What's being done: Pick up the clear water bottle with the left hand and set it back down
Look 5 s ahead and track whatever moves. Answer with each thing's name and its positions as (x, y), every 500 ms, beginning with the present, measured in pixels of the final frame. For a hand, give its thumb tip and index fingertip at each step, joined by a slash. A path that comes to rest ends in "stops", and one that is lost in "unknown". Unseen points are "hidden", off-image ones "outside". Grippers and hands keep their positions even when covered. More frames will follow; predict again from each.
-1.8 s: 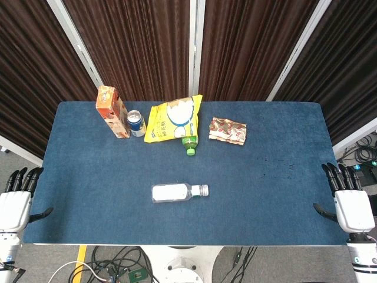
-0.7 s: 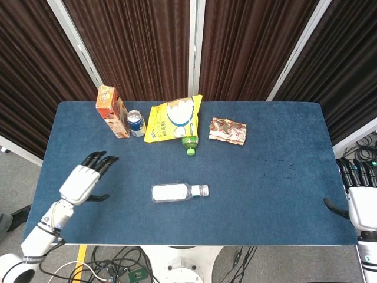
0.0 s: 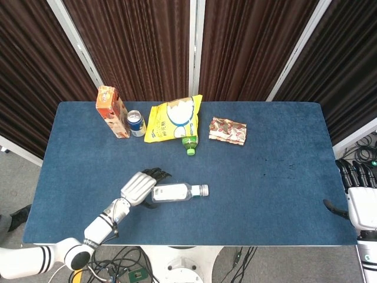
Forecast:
clear water bottle: (178, 192) (178, 192) (183, 189) (191, 182) (196, 179) stops
white bottle cap: (204, 190) (205, 191) (210, 187) (220, 178) (225, 175) stops
left robot hand: (157, 206)/(171, 176) (164, 203)/(175, 178) (173, 198)/(180, 177) (182, 193)/(187, 171) (185, 190)/(191, 168) stops
right robot hand: (323, 200)/(336, 160) (323, 200)/(336, 161) (310, 195)/(318, 156) (266, 191)/(261, 158) (241, 191)/(230, 162) (236, 192)/(224, 164) (233, 196)/(221, 167) (234, 194)/(222, 165) (236, 195)/(223, 166) (236, 196)/(223, 167) (239, 195)/(227, 166)

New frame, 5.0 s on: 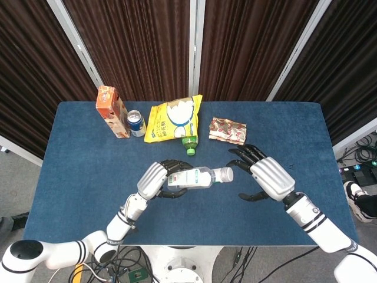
right robot hand: (239, 195)/(227, 166) (237, 198)/(224, 169) (238, 196)/(226, 167) (238, 196)/(226, 167) (238, 196)/(226, 167) (240, 193)/(229, 165) (239, 194)/(227, 166) (237, 187)/(226, 160) (234, 183)/(226, 161) stops

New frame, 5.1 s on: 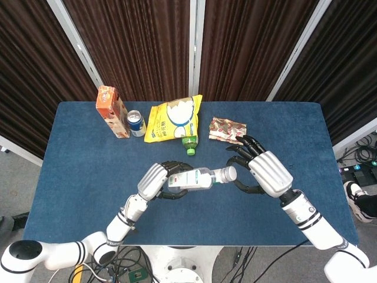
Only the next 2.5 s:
clear water bottle: (199, 179) (176, 173) (150, 172) (144, 172) stops
white bottle cap: (231, 173) (241, 174) (234, 185) (226, 187) (224, 189) (223, 191)
left robot hand: (187, 190)/(193, 169) (165, 183)/(171, 163) (140, 182)/(146, 156) (111, 176)/(112, 145) (82, 183)/(78, 153) (52, 195)/(44, 165)
right robot hand: (234, 181)/(227, 165) (244, 181)/(238, 166) (238, 191)/(231, 177) (230, 192)/(224, 180) (262, 196)/(261, 176) (304, 200)/(309, 171)

